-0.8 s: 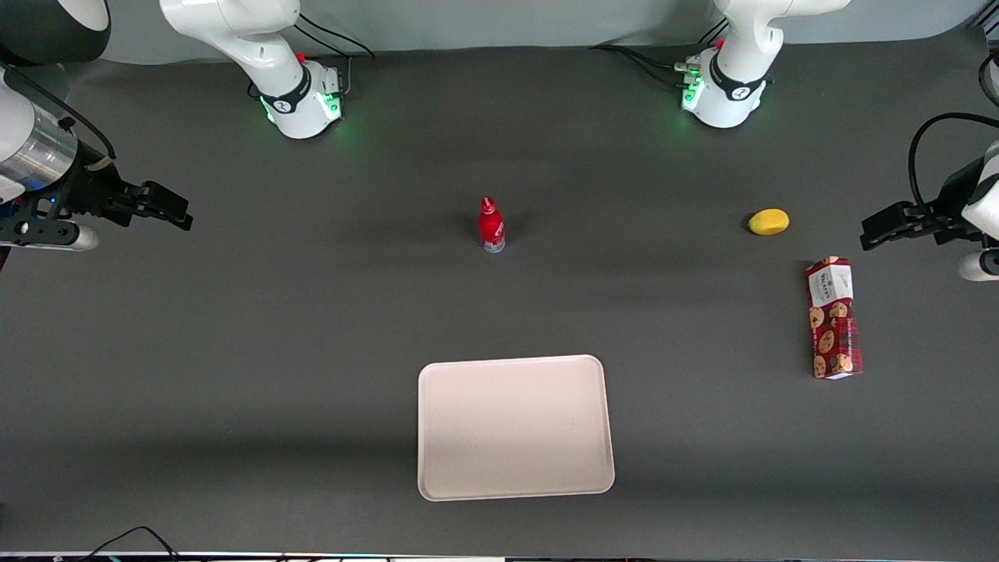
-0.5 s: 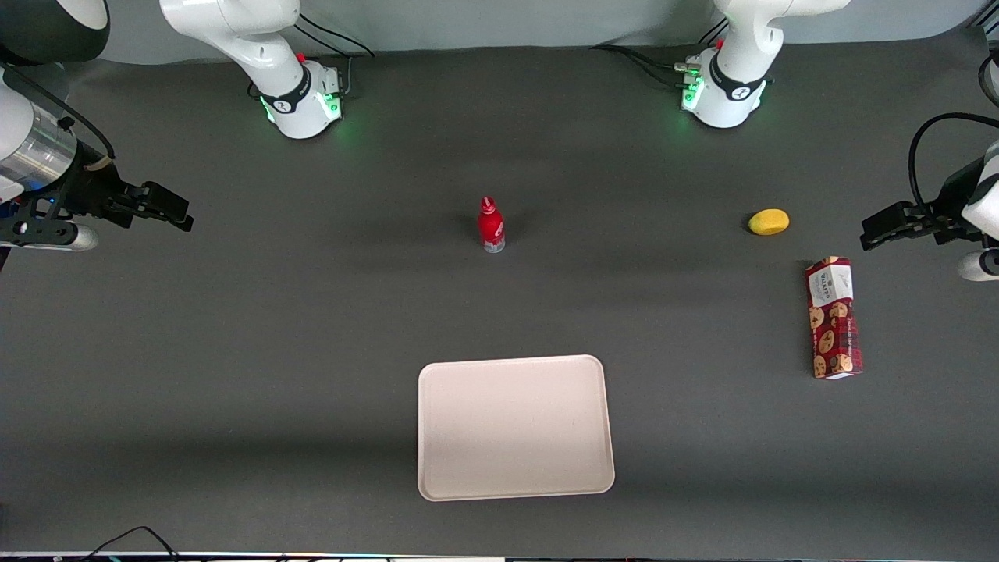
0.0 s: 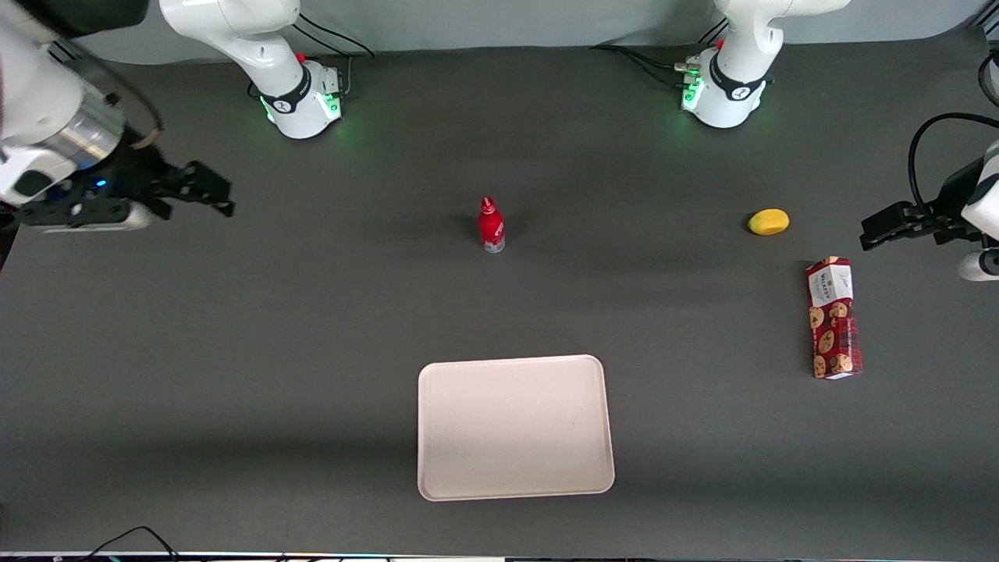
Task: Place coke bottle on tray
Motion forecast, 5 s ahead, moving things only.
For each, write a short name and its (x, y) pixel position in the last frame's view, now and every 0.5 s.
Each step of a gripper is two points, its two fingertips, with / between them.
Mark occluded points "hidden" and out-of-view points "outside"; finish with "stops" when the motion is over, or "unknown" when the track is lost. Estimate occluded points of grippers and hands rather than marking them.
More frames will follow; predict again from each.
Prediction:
red coke bottle: (492, 225) (492, 225) (492, 225) (492, 225) (492, 225) (490, 227) (489, 240) (453, 250) (424, 335) (405, 408) (422, 426)
gripper: (170, 215)/(226, 213) (301, 177)/(359, 177) (438, 198)/(488, 209) (461, 213)/(504, 224) (466, 207)/(503, 217) (481, 208)/(495, 212) (478, 217)/(493, 220) (434, 220)/(453, 222) (390, 293)/(410, 292) (375, 397)/(394, 395) (403, 411)/(420, 409)

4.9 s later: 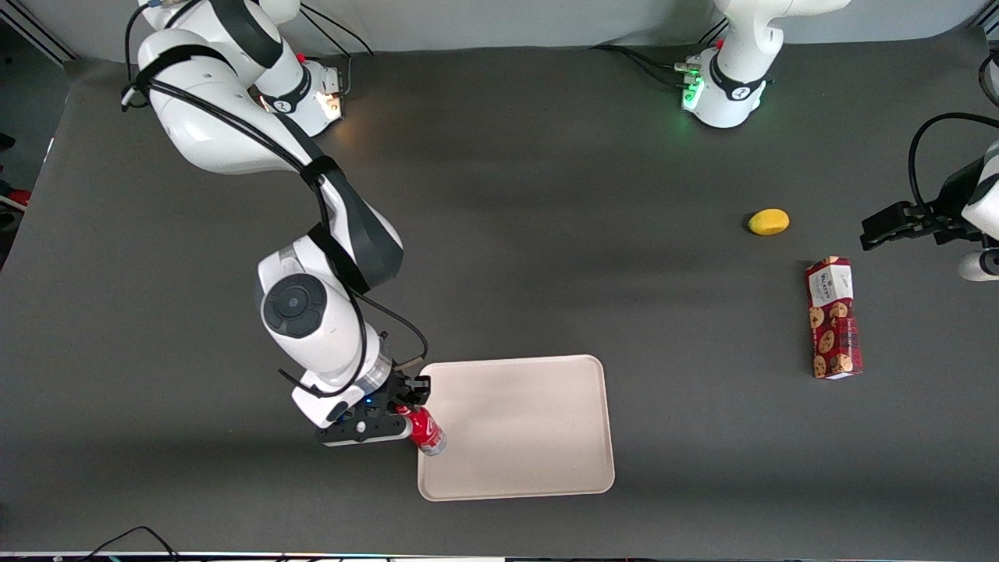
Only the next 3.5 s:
gripper: (397, 410)/(415, 408) (407, 415)/(424, 414) (413, 399)/(429, 397) (405, 392)/(421, 390) (390, 392)/(433, 388) (334, 348)/(392, 345) (174, 247)/(241, 250) (125, 228)/(182, 231)

